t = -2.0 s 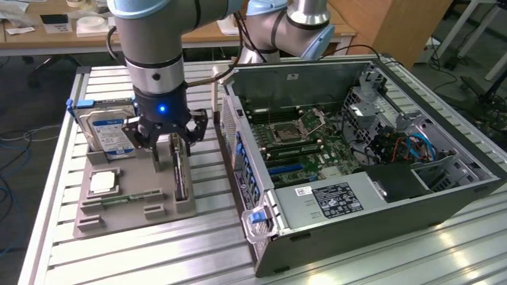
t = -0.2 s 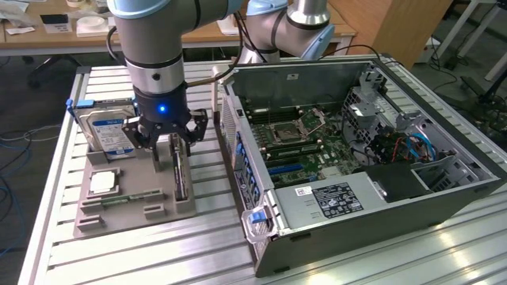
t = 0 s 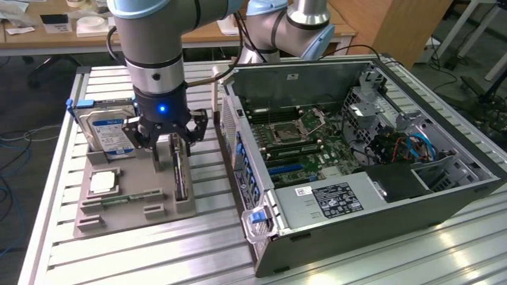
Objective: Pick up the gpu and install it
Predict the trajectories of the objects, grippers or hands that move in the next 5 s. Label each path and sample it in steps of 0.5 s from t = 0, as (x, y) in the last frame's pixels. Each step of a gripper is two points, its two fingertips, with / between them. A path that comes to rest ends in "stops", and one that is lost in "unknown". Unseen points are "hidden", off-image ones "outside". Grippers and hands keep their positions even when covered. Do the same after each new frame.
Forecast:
gripper: (187, 154)/(158, 158) (187, 155)/(158, 159) (187, 158)/(159, 163) (188, 166)/(160, 171) (192, 168)/(164, 173) (192, 169)/(164, 173) (192, 169)/(164, 174) (188, 170)/(165, 174) (186, 170)/(167, 172) stops

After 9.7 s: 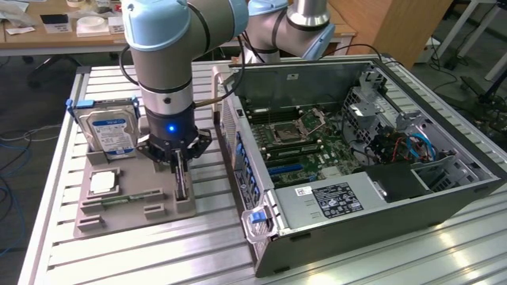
graphics card: (179, 168) (179, 166) (178, 162) (177, 155) (176, 147) (174, 139) (172, 130) (171, 121) (170, 111) (168, 100) (167, 88)
gripper: (184, 169)/(174, 170) (184, 168)/(174, 169) (183, 163)/(173, 164) (182, 156)/(172, 157) (181, 148)/(170, 149) (180, 140)/(169, 141) (179, 131)/(167, 132) (178, 121)/(166, 122) (176, 111)/(164, 112) (175, 101)/(162, 101) (173, 89)/(160, 89)

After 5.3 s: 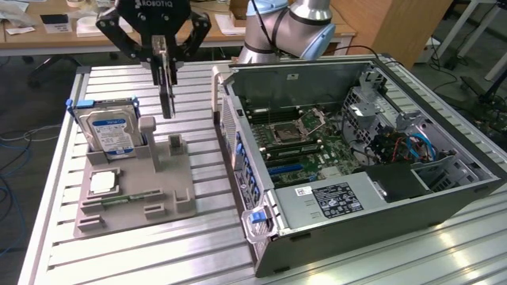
graphics card: (166, 82) (177, 79) (192, 77) (208, 76) (224, 76) (239, 76) (253, 76) (267, 76) (280, 77) (293, 77) (306, 77)
gripper: (172, 82)/(158, 82) (182, 80)/(168, 80) (197, 79)/(183, 79) (211, 78)/(198, 78) (225, 77)/(213, 78) (239, 77)/(227, 78) (252, 78)/(241, 78) (265, 78)/(254, 78) (278, 78)/(267, 78) (290, 77)/(279, 78) (301, 77)/(291, 78)

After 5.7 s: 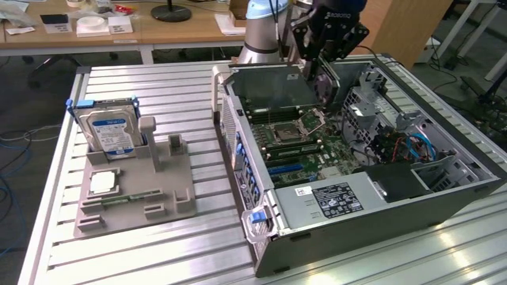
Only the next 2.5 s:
graphics card: (324, 77) (333, 78) (337, 78) stops
gripper: (317, 77)/(307, 77) (326, 76)/(317, 77) (335, 76)/(326, 76) stops

